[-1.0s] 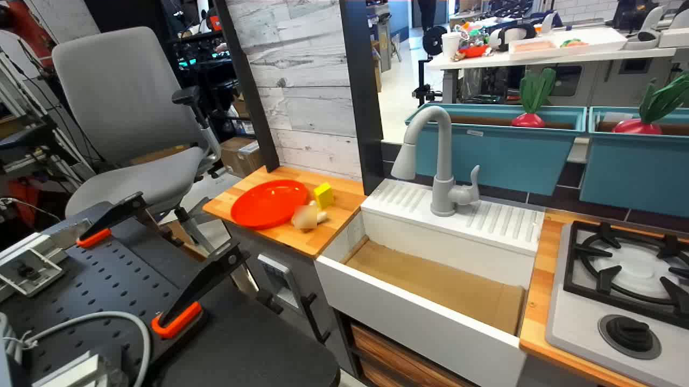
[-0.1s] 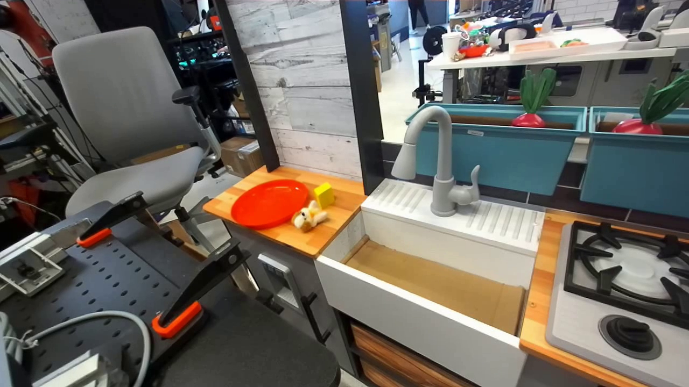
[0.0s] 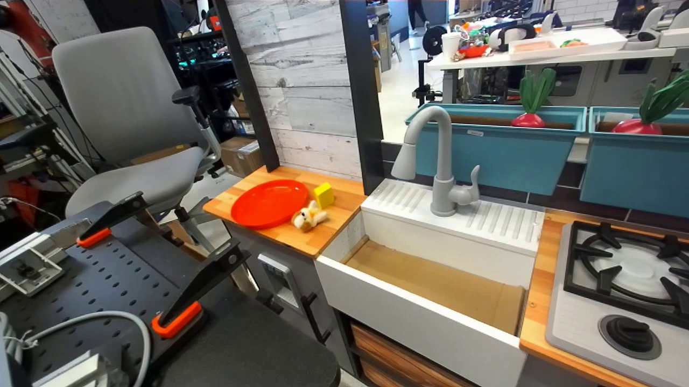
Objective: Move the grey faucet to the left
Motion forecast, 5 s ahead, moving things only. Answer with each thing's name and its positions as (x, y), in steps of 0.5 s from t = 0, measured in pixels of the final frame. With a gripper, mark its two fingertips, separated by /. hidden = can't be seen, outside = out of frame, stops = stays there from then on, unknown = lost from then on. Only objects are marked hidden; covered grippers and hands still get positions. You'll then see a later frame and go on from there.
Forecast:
gripper: outside outside outside outside (350, 46)/(323, 44) (415, 117)/(380, 106) (432, 149)/(397, 136) (426, 155)/(409, 149) (415, 153)/(406, 149) (407, 150)/(401, 145) (401, 139)/(396, 133)

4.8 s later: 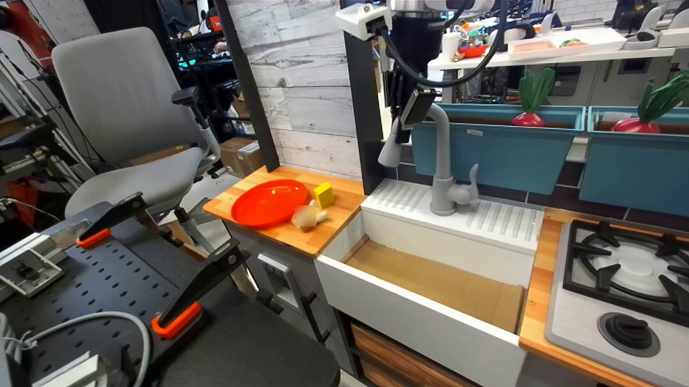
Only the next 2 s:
gripper: (402, 143)/(396, 138) (400, 137)/(397, 130) (401, 133)/(398, 123) (401, 132)/(393, 107) (402, 133)/(392, 107)

